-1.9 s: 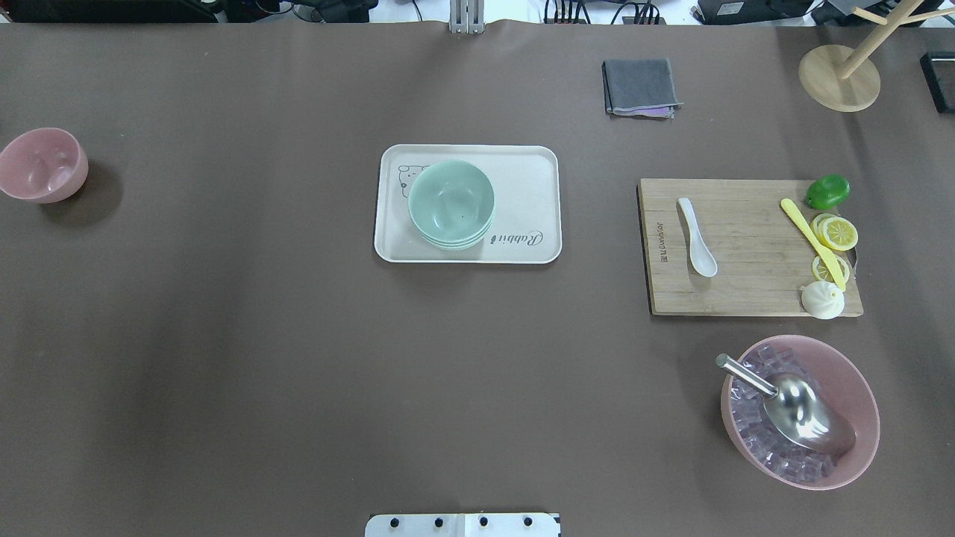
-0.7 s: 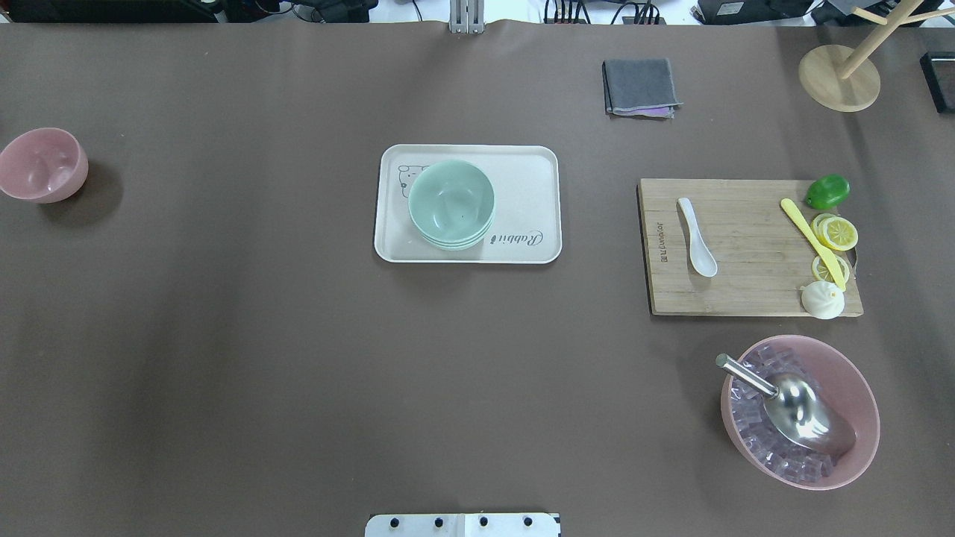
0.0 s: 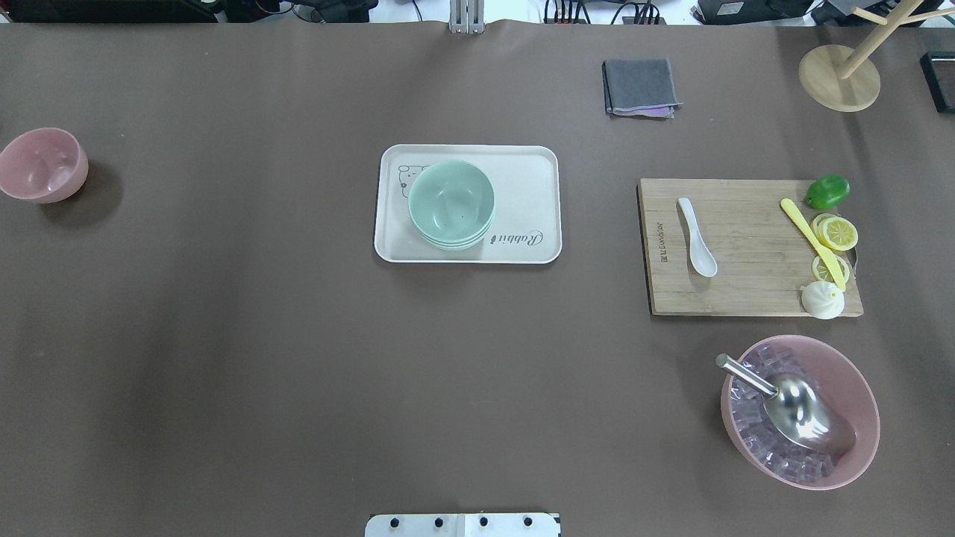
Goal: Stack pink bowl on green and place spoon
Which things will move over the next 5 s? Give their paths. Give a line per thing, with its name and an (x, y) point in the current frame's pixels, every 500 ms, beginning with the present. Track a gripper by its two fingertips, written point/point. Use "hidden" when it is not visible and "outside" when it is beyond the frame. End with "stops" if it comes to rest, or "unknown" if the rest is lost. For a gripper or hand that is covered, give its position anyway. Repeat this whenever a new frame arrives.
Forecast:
robot's left gripper: outside outside outside outside outside outside outside outside outside outside/(16, 167) outside/(28, 186)

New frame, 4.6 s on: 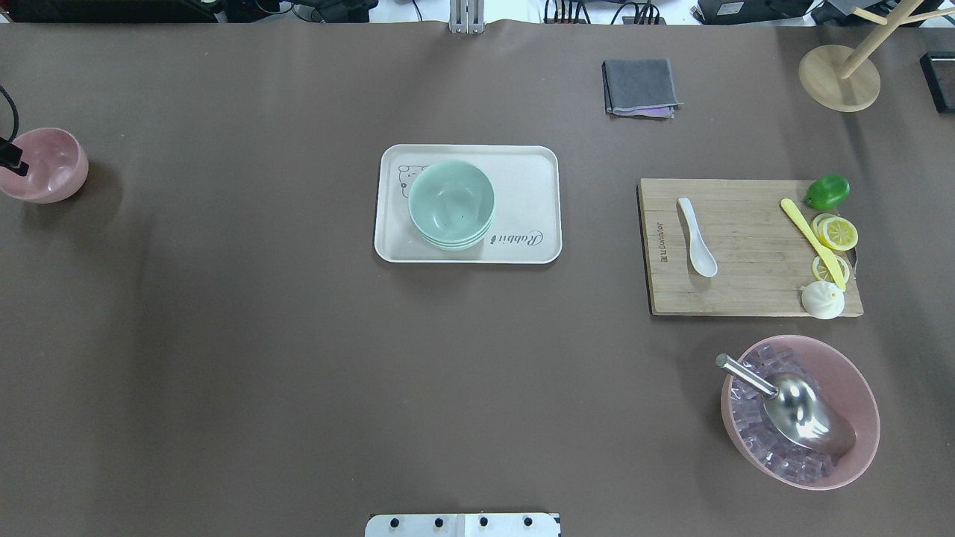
small pink bowl: (42, 166) (41, 165) (41, 164) (33, 117) (47, 54) (144, 58) (253, 72) (315, 85) (354, 94) (356, 96) (393, 104)
white soup spoon: (698, 240) (698, 240) (698, 240) (698, 240) (698, 240) (698, 240) (698, 240) (698, 240) (699, 242) (711, 237) (726, 206)
robot's left gripper: outside/(25, 173) outside/(22, 189) (6, 185)/(11, 186) outside (5, 81)/(8, 79) (89, 80)/(91, 78) (251, 111)/(254, 109) (311, 121)/(314, 120) (314, 121)/(317, 119) (316, 122)/(319, 120) (346, 129)/(349, 127)
robot's right gripper: outside outside outside outside (825, 155)/(880, 158) (682, 185)/(735, 186) (666, 208)/(715, 207) (673, 218)/(717, 214) (675, 225)/(707, 222) (694, 214)/(703, 213) (710, 180)/(719, 180)

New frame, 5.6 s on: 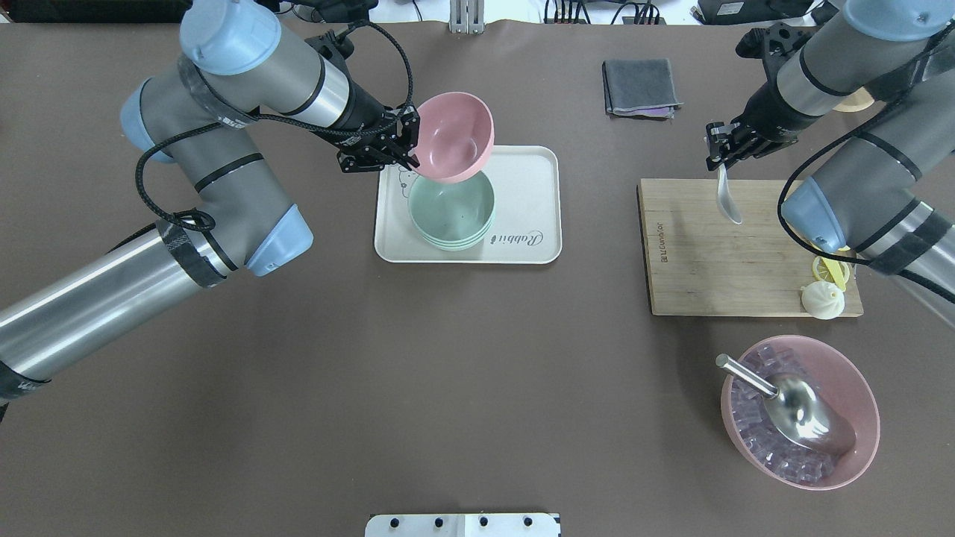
small pink bowl: (451, 137) (442, 158) (433, 180) (440, 186) (450, 188) (453, 190) (451, 197) stops
white soup spoon: (727, 195) (726, 194) (725, 193) (725, 192) (725, 192) (725, 192) (725, 192) (708, 176) (605, 147) (496, 169) (462, 178)
robot's left gripper: (417, 171)/(420, 169) (394, 197)/(397, 196) (394, 199)/(397, 198) (408, 194)/(411, 193) (415, 204)/(417, 203) (416, 206)/(418, 205) (403, 206)/(425, 198) (366, 182)/(414, 163) (232, 132)/(279, 115) (110, 135)/(157, 121) (84, 142)/(132, 128)
robot's right gripper: (709, 165)/(719, 165) (708, 163)/(717, 163) (708, 162)/(717, 162) (708, 163)/(717, 163) (708, 163)/(717, 162) (708, 162)/(717, 162) (709, 163)/(718, 163) (692, 144)/(701, 145) (589, 114)/(599, 117) (498, 134)/(508, 137) (460, 141)/(470, 145)

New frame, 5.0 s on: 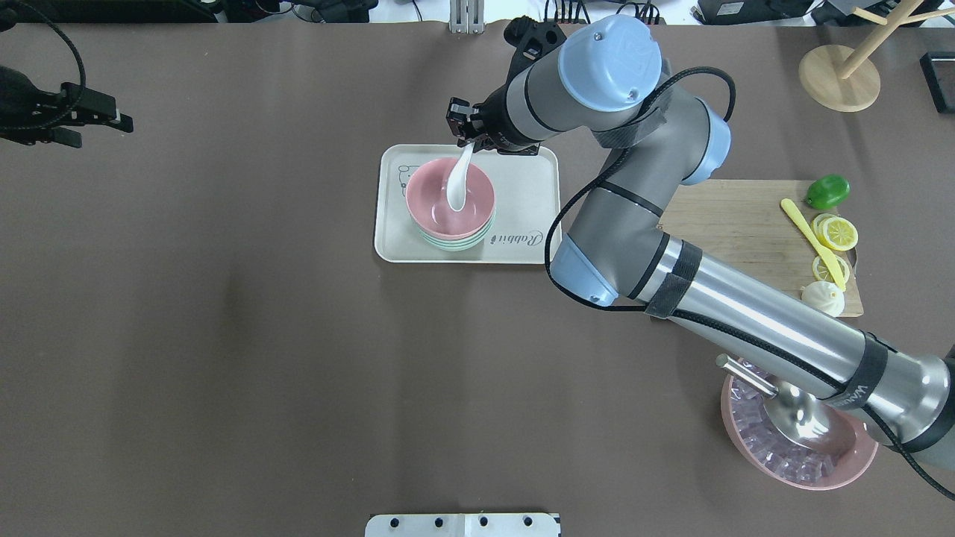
robot's left gripper: (84, 142)/(131, 128) (86, 144)/(133, 130) (87, 143)/(134, 130) (65, 129)/(113, 114) (30, 137)/(78, 121) outside outside outside outside outside outside
robot's right gripper: (459, 141)/(469, 145) (453, 137)/(464, 141) (446, 117)/(497, 138) (562, 108)/(624, 115) (749, 120)/(814, 100) (899, 173)/outside outside outside outside outside outside

